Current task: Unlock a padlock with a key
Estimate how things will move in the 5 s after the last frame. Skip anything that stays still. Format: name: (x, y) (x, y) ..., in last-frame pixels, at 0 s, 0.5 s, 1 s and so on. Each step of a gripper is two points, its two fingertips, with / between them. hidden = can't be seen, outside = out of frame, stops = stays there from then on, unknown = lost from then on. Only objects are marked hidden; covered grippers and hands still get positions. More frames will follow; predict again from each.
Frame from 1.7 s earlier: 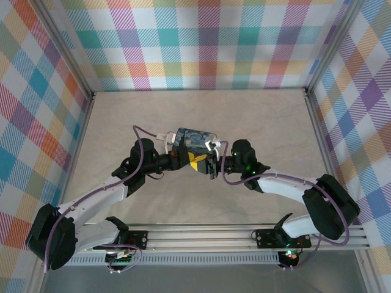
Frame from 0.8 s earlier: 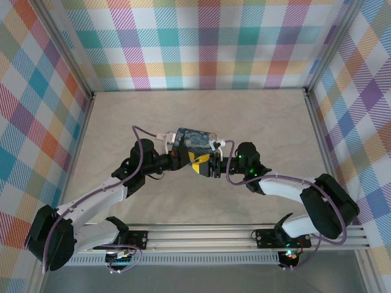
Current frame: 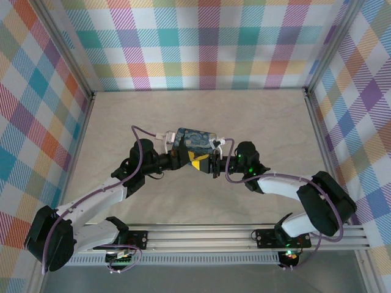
small silver key: (194, 160) (198, 157) (201, 154) (204, 151) (204, 151) (204, 151) (204, 151) (205, 162) (206, 170) (205, 173) (203, 169)
robot's left gripper: (194, 154)/(194, 154) (184, 151)/(191, 152) (177, 162)/(188, 162) (183, 167)/(195, 170) (188, 159)/(198, 162) (193, 159)/(200, 161) (194, 158)/(198, 159) (196, 157)/(200, 157) (199, 161)/(202, 160) stops
robot's right gripper: (193, 159)/(193, 159) (199, 157)/(199, 157) (205, 150)/(205, 150) (206, 148)/(206, 148) (206, 148)/(206, 148) (206, 148)/(206, 148) (206, 149)/(206, 149) (210, 150)/(210, 150) (210, 171)/(210, 171) (208, 173)/(208, 173) (205, 169)/(205, 169)

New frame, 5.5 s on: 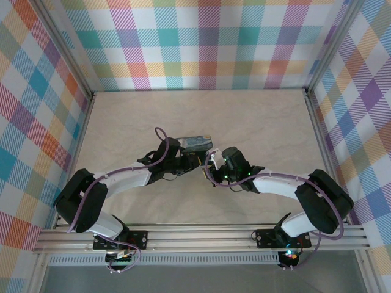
small silver key: (202, 168) (202, 167) (201, 166) (200, 166) (200, 167) (200, 169) (197, 173) (194, 175) (191, 174) stops
robot's left gripper: (198, 163)/(201, 162) (198, 163)/(201, 162) (198, 162)/(201, 161) (197, 162)/(200, 161) (198, 162)/(201, 161) (199, 164)/(202, 162) (196, 171)/(202, 168) (182, 166)/(190, 160) (184, 171)/(188, 165) (188, 169)/(191, 165) (191, 166)/(192, 165)
robot's right gripper: (205, 168)/(205, 168) (205, 167)/(205, 167) (205, 166)/(205, 166) (205, 165)/(205, 165) (203, 164)/(203, 164) (203, 166)/(203, 166) (199, 173)/(199, 173) (195, 173)/(195, 173) (192, 172)/(192, 172) (190, 172)/(190, 172) (193, 169)/(198, 169)

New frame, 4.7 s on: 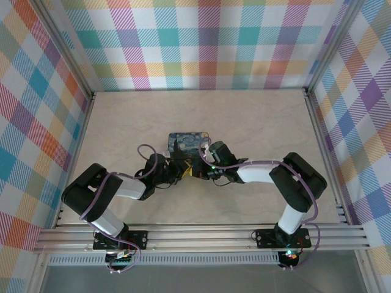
robot's left gripper: (190, 166)/(191, 165) (192, 165)/(192, 164) (192, 165)/(192, 164) (192, 165)/(192, 165) (191, 165)/(192, 165) (192, 164)/(192, 163) (192, 165)/(194, 161) (171, 156)/(179, 146) (166, 139)/(181, 134) (167, 142)/(182, 140) (166, 154)/(181, 150)
robot's right gripper: (190, 170)/(190, 170) (198, 165)/(206, 163) (195, 176)/(201, 164) (192, 174)/(194, 165) (192, 167)/(193, 166) (194, 164)/(194, 164) (197, 163)/(197, 163) (201, 164)/(201, 164) (198, 172)/(202, 172) (198, 156)/(204, 157) (200, 158)/(207, 158)

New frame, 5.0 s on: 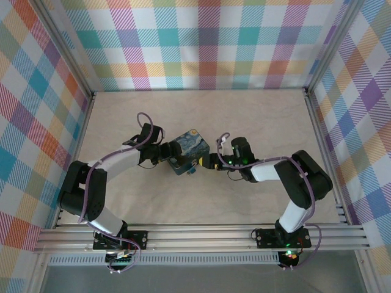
small blue padlock: (192, 170) (192, 170) (191, 170) (191, 171) (190, 171) (189, 172) (189, 172) (191, 172) (194, 169) (203, 169) (211, 186)
small silver key: (189, 174) (189, 174) (188, 175) (187, 175) (187, 176) (186, 176) (185, 177) (187, 176) (190, 173) (199, 172) (207, 190)
robot's left gripper: (167, 154)/(181, 150) (166, 154)/(180, 150) (166, 154)/(180, 150) (165, 155)/(179, 151) (164, 156)/(178, 152) (165, 158)/(178, 153) (165, 158)/(178, 153) (164, 158)/(178, 153) (164, 160)/(178, 156) (160, 159)/(178, 153) (150, 149)/(169, 142)
robot's right gripper: (200, 158)/(207, 158) (192, 163)/(199, 161) (189, 161)/(196, 160) (188, 162)/(194, 161) (189, 162)/(193, 161) (190, 165)/(193, 163) (191, 165)/(193, 164) (193, 165)/(193, 165) (200, 162)/(200, 162) (208, 162)/(208, 162) (215, 174)/(223, 174)

